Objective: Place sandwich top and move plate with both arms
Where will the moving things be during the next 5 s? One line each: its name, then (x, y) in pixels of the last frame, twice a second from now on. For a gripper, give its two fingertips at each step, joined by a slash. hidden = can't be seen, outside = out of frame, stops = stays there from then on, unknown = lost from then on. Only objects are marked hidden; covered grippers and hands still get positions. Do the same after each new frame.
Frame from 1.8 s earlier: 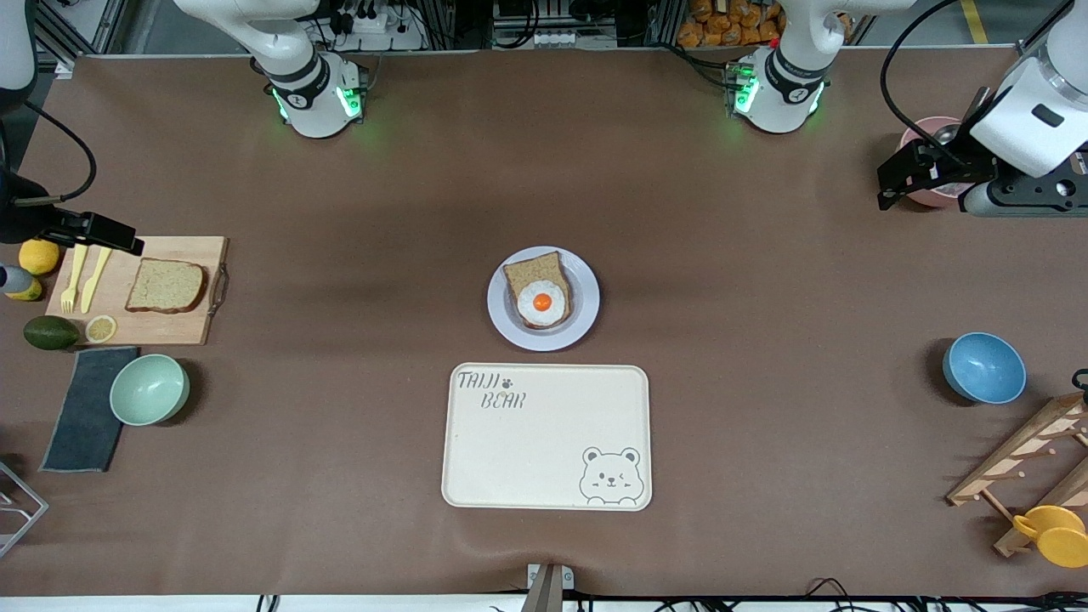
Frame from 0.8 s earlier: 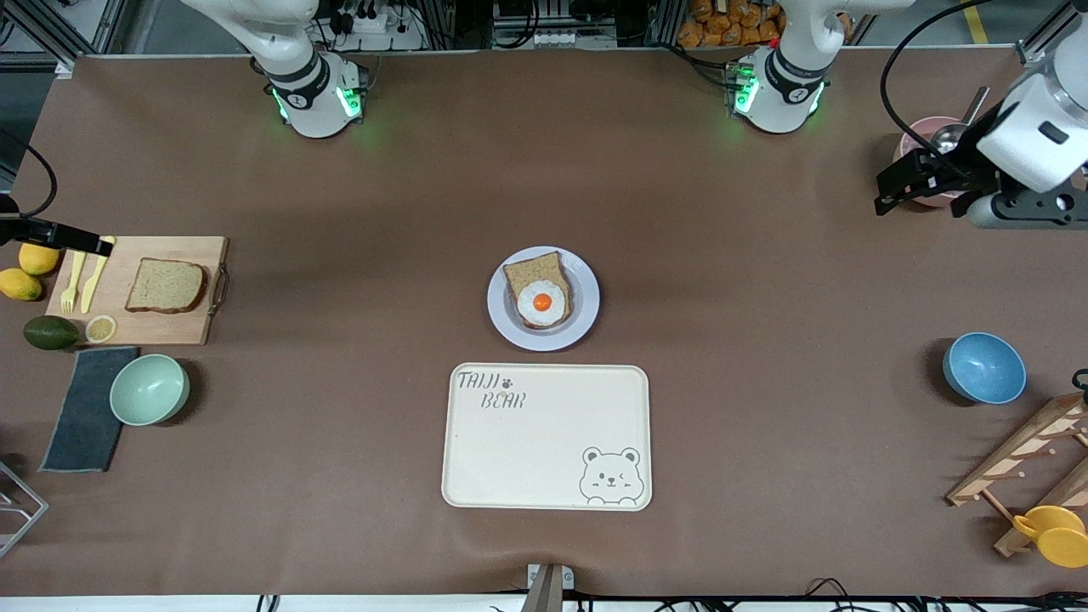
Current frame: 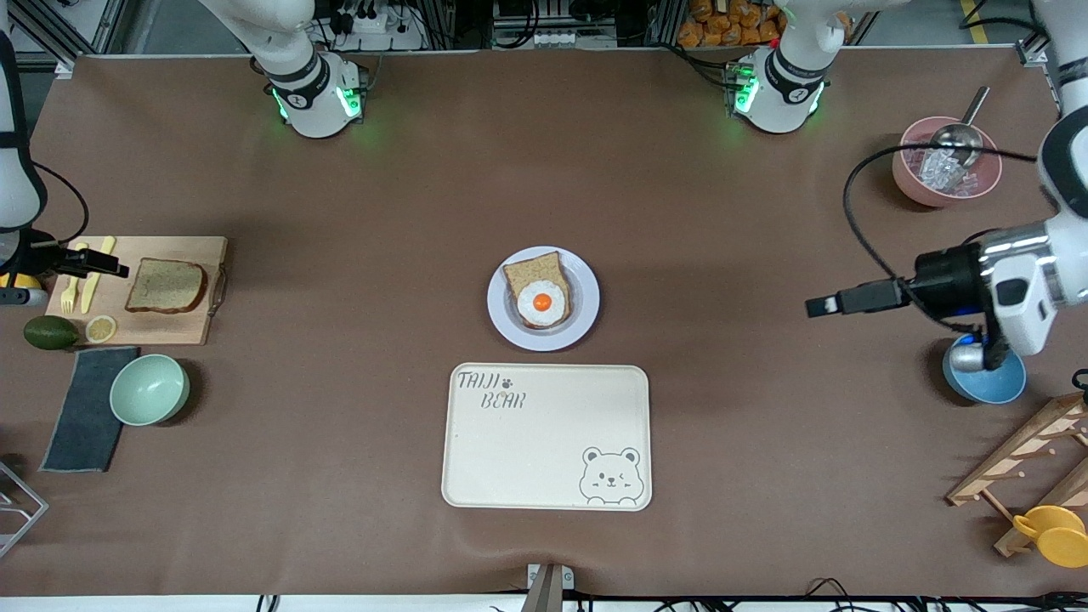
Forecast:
plain bread slice: (167, 286) (167, 286) (167, 286) (167, 286) (167, 286) (168, 287) (215, 295) (277, 305) (404, 301) (495, 292) (539, 286)
robot's left gripper: (806, 311)/(829, 306) (693, 360)/(708, 350) (664, 368)/(682, 358) (689, 349)/(720, 348) (755, 328)/(781, 332) (714, 303)/(737, 307) (682, 280)/(701, 288) (688, 284)/(705, 290) (693, 288)/(707, 294) (692, 291)/(705, 296) (683, 293)/(695, 298)
robot's right gripper: (86, 273)/(124, 273) (104, 292)/(133, 289) (127, 296)/(143, 294) (133, 294)/(137, 294) (133, 294)/(136, 294) (129, 294)/(131, 294) (142, 298)/(143, 298) (237, 316)/(238, 316) (375, 313)/(377, 312) (462, 299)/(464, 299) (507, 294)/(509, 293)

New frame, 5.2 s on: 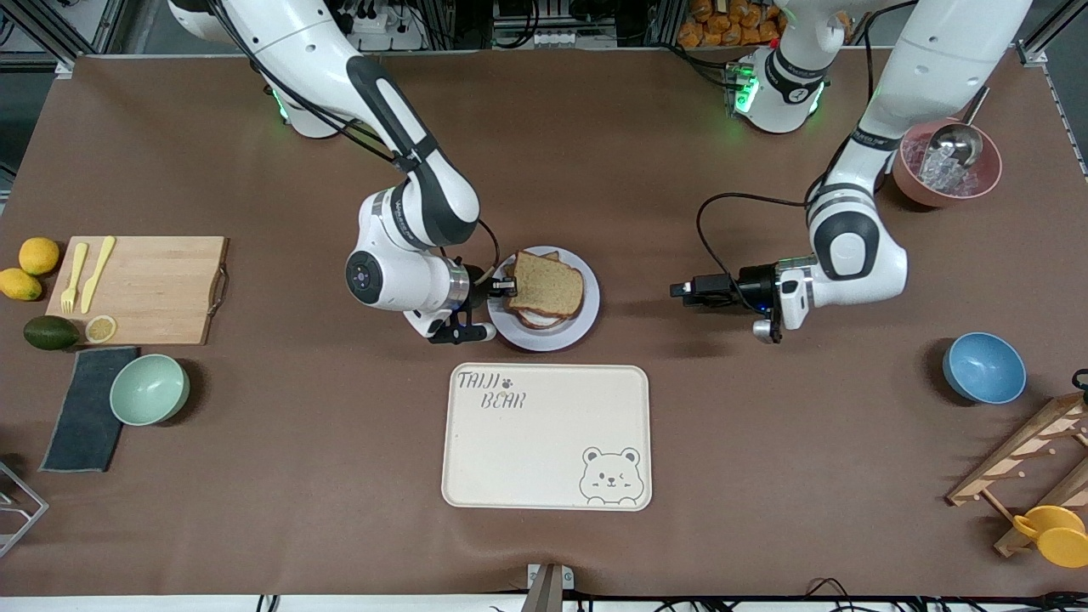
plain bread slice: (546, 286) (547, 286) (547, 286) (547, 286) (547, 286) (546, 290) (549, 301) (571, 331) (581, 387) (563, 419) (554, 425)
pale round plate: (544, 297) (544, 297) (544, 297) (544, 297) (544, 297) (543, 300) (545, 313) (566, 343) (578, 399) (561, 429) (552, 433)
bread slice with egg: (537, 289) (537, 289) (537, 289) (537, 289) (537, 289) (536, 292) (538, 303) (559, 332) (567, 387) (551, 417) (542, 421)
fried egg: (541, 303) (541, 303) (541, 303) (541, 303) (541, 303) (541, 305) (544, 318) (566, 348) (578, 404) (563, 433) (553, 439)
robot's left gripper: (671, 292)/(682, 301) (623, 285)/(635, 297) (596, 285)/(609, 294) (593, 289)/(605, 298) (584, 289)/(590, 295) (588, 296)/(589, 296) (592, 306)/(592, 306) (619, 332)/(619, 332) (631, 379)/(631, 380) (607, 405)/(607, 406) (599, 412)/(599, 413)
robot's right gripper: (513, 290)/(515, 290) (480, 295)/(508, 294) (355, 306)/(401, 306) (191, 323)/(240, 325) (91, 274)/(154, 273) (78, 257)/(144, 259) (37, 250)/(111, 253) (31, 243)/(106, 246) (11, 240)/(89, 244) stops

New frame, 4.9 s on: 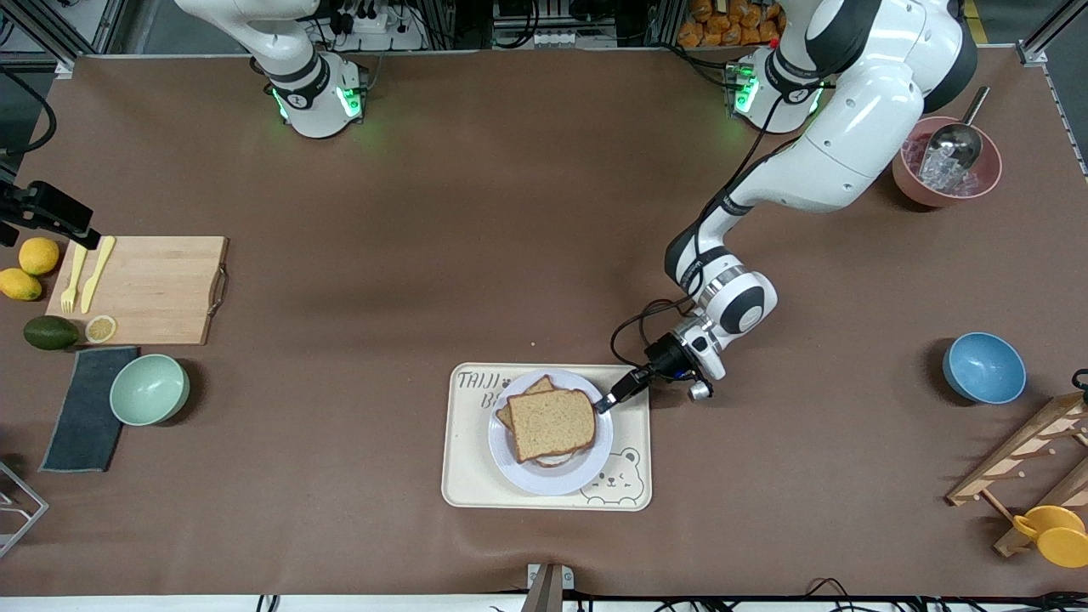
robot's left gripper: (597, 410)/(598, 410) (602, 419)/(605, 420) (635, 433)/(646, 433) (682, 435)/(707, 431) (722, 440)/(761, 440) (754, 447)/(800, 457) (758, 436)/(804, 451) (797, 379)/(848, 393) (838, 259)/(902, 257) (868, 216)/(939, 215) (900, 213)/(974, 217)

